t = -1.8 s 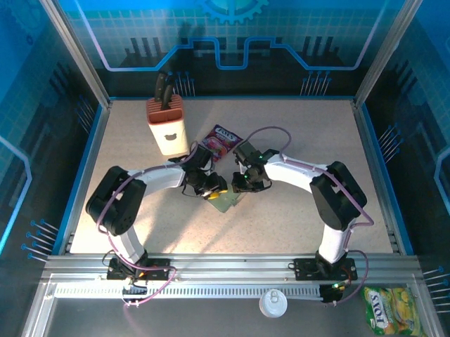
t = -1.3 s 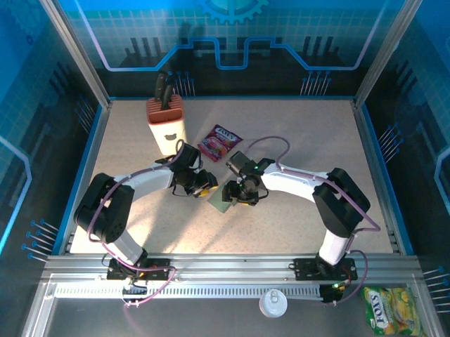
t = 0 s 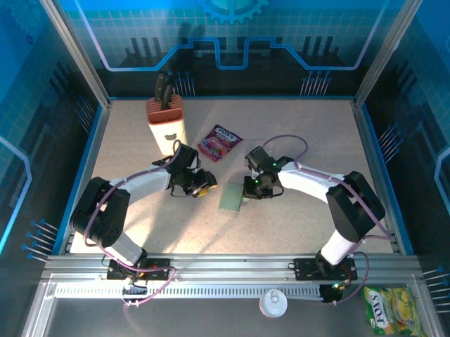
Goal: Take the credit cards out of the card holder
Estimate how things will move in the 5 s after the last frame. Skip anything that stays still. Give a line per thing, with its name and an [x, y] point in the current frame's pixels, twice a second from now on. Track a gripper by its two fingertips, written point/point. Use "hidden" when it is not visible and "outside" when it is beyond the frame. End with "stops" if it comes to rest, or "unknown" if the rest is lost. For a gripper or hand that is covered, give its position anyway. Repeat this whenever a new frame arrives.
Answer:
green card holder: [231, 197] [233, 192] [236, 189] [246, 191] [254, 191] stops
blue credit card: hidden hidden [234, 190] [241, 192] [247, 192] stops
robot's left gripper: [207, 191]/[215, 186] [207, 185]/[215, 180] [208, 185]/[216, 180] [219, 186]/[226, 183] [237, 186]/[238, 186] [237, 190]/[237, 190] stops
robot's right gripper: [247, 196]/[248, 197] [245, 183]/[245, 183] [246, 184]/[247, 184] [275, 183]/[275, 183] [283, 187]/[284, 187] [285, 196]/[285, 196] [285, 191]/[287, 191] [289, 184]/[299, 185] [258, 182]/[268, 181] [265, 191]/[282, 190] [265, 194]/[284, 193]

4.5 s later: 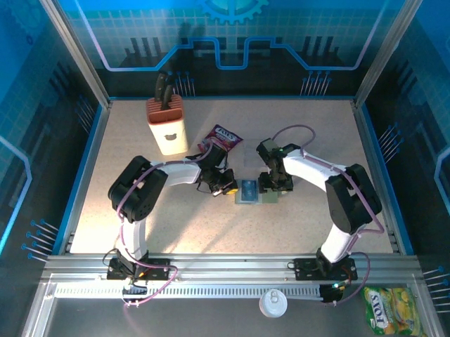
robot's left gripper: [235, 191]/[236, 190] [235, 191]/[235, 190] [235, 190]/[235, 190] [240, 184]/[240, 184] [245, 191]/[245, 191] [241, 192]/[242, 192] [239, 190]/[239, 190] [236, 185]/[237, 184] [234, 189]/[234, 189] stops
robot's right gripper: [265, 191]/[282, 190] [265, 194]/[284, 193] [265, 194]/[283, 193] [256, 183]/[271, 184] [249, 187]/[260, 190] [246, 189]/[257, 194] [245, 188]/[257, 192] [244, 185]/[255, 189] [239, 182]/[249, 187] [240, 185]/[250, 189] [243, 183]/[254, 187]

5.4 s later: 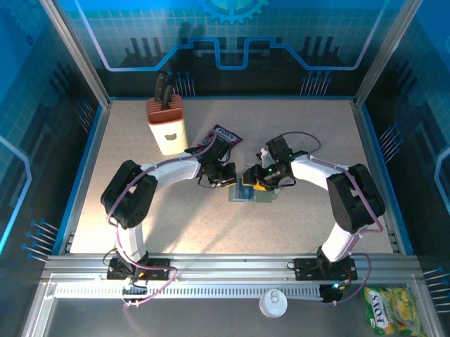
blue credit card: [247, 189] [247, 189] [247, 188] [248, 188] [251, 188] [257, 187] [262, 164] [259, 154] [255, 145] [259, 151] [259, 157]
robot's left gripper: [234, 183]/[234, 183] [239, 186]/[240, 186] [238, 189]/[238, 189] [238, 189]/[238, 189] [238, 189]/[238, 189] [237, 190]/[238, 190] [234, 182]/[236, 181] [231, 174]/[233, 173] stops
robot's right gripper: [244, 183]/[254, 187] [248, 185]/[256, 188] [249, 188]/[254, 190] [251, 189]/[252, 190] [254, 188]/[255, 188] [261, 186]/[261, 186] [265, 164]/[266, 164] [261, 153]/[262, 153] [257, 143]/[257, 143] [260, 149]/[260, 149] [260, 157]/[260, 157]

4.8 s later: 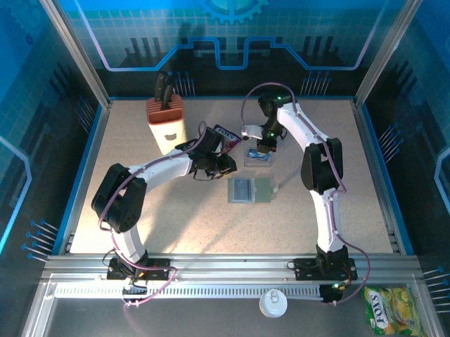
robot's left gripper: [230, 172]/[234, 170] [228, 175]/[232, 173] [228, 175]/[232, 173] [230, 176]/[234, 174] [232, 178]/[235, 176] [232, 183]/[234, 182] [230, 184]/[231, 184] [229, 190]/[230, 190] stops
robot's right gripper: [260, 153]/[260, 153] [260, 159]/[260, 159] [259, 165]/[259, 160] [250, 159]/[253, 153] [246, 168]/[253, 166] [240, 181]/[246, 182] [237, 183]/[243, 185] [238, 186]/[245, 188] [238, 188]/[245, 191] [237, 187]/[244, 190] [241, 186]/[248, 189]

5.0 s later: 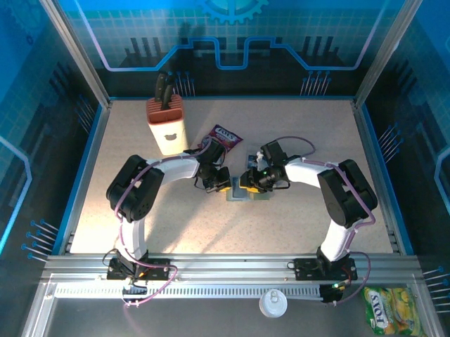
robot's left gripper: [227, 188]/[228, 188] [226, 184]/[228, 183] [236, 182]/[240, 179] [235, 187]/[240, 183] [238, 186]/[242, 183] [240, 188]/[244, 185] [251, 184]/[255, 181] [257, 187]/[261, 184] [237, 181]/[242, 178] [233, 183]/[237, 180] [235, 185]/[237, 184]
robot's right gripper: [241, 186]/[248, 189] [242, 188]/[249, 191] [244, 189]/[249, 192] [245, 189]/[249, 192] [245, 190]/[249, 192] [246, 186]/[250, 189] [262, 174]/[266, 176] [268, 177]/[273, 180] [255, 191]/[260, 193] [257, 192]/[262, 195] [254, 186]/[260, 188]

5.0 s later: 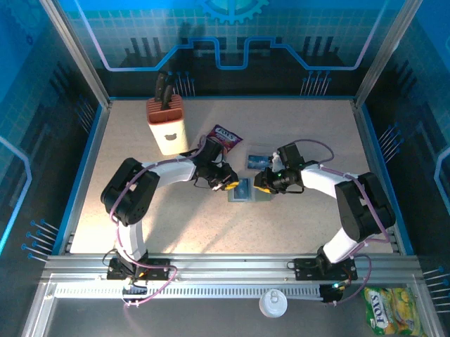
robot's right gripper: [254, 185]/[259, 188] [245, 184]/[250, 187] [243, 181]/[247, 184] [242, 183]/[247, 186] [242, 183]/[246, 185] [243, 185]/[247, 187] [243, 186]/[248, 188] [245, 187]/[251, 188] stops

